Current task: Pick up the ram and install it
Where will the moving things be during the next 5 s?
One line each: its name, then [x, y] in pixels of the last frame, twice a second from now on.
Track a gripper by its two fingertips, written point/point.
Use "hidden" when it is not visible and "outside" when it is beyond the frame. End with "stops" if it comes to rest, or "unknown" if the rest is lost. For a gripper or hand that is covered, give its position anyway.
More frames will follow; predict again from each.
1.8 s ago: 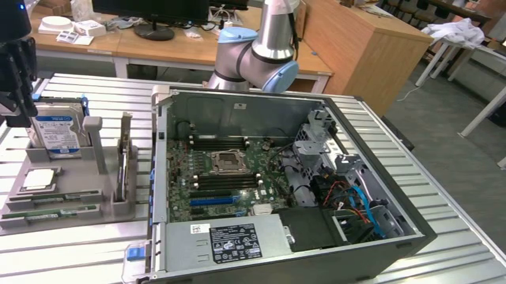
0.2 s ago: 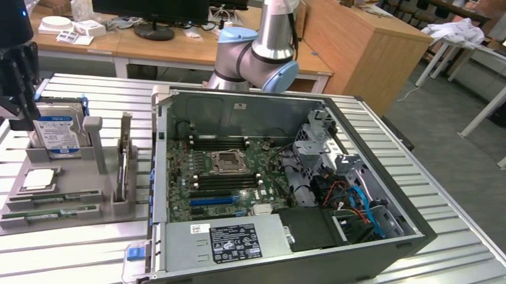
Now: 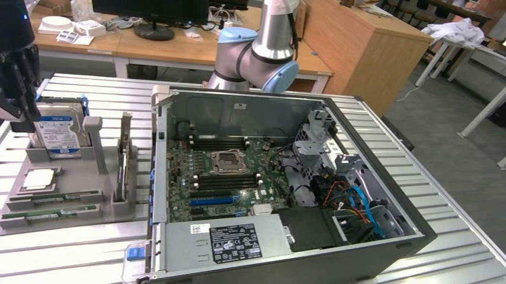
gripper: [32, 121]/[27, 130] [35, 125]/[29, 134] [37, 129]/[31, 139] [38, 133]/[33, 143] [40, 137]/[35, 146] [42, 140]/[37, 150] [43, 144]/[38, 153] [44, 147]/[40, 157] [46, 150]/[41, 160] [47, 153]/[43, 163] [48, 156]/[44, 165]

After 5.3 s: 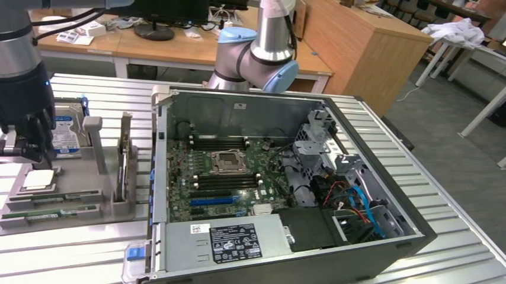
gripper: [49, 158]/[45, 167] [50, 160]/[46, 170] [51, 163]/[47, 173] [52, 166]/[48, 175] [52, 166]/[49, 176] [52, 168]/[48, 178] [50, 173]/[46, 183] [48, 177]/[44, 187] [47, 179]/[43, 190] stops

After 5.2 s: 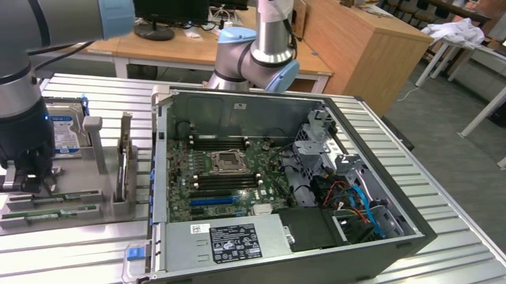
gripper: [48, 184]/[44, 195] [50, 187]/[46, 198] [50, 187]/[46, 198] [51, 190]/[47, 201] [52, 193]/[48, 204] [52, 194]/[48, 204] [52, 195]/[48, 205] [52, 195]/[48, 206] [53, 197]/[49, 208] stops

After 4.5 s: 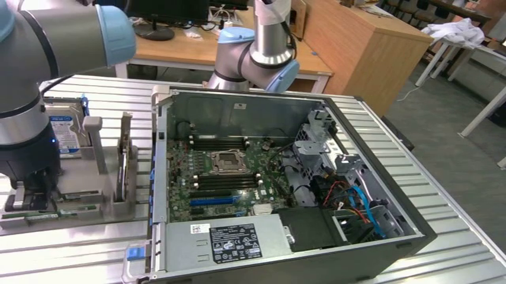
gripper: [54, 199]/[50, 210] [55, 201]/[51, 211] [55, 202]/[52, 213] [57, 205]/[53, 216] [63, 205]/[59, 215] [66, 205]/[63, 215] [67, 205]/[64, 215] stops

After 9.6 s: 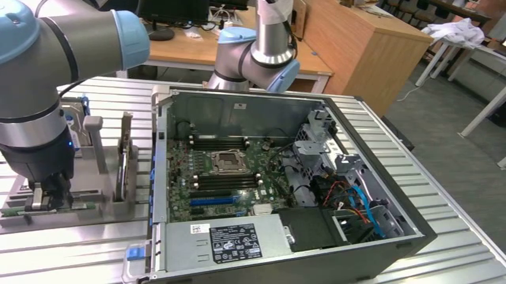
green RAM stick: [48, 209] [48, 209] [48, 209] [48, 208] [48, 208] [46, 204] [45, 200] [43, 195] [41, 190] [38, 183] [34, 176]
gripper: [66, 204]/[65, 205] [66, 204]/[65, 205] [65, 204]/[65, 205] [65, 203]/[65, 204] [65, 202]/[64, 203] [63, 199]/[63, 200] [62, 195]/[61, 196] [60, 190]/[59, 191] [57, 184]/[57, 185] [54, 177]/[54, 177] [52, 170]/[51, 171]

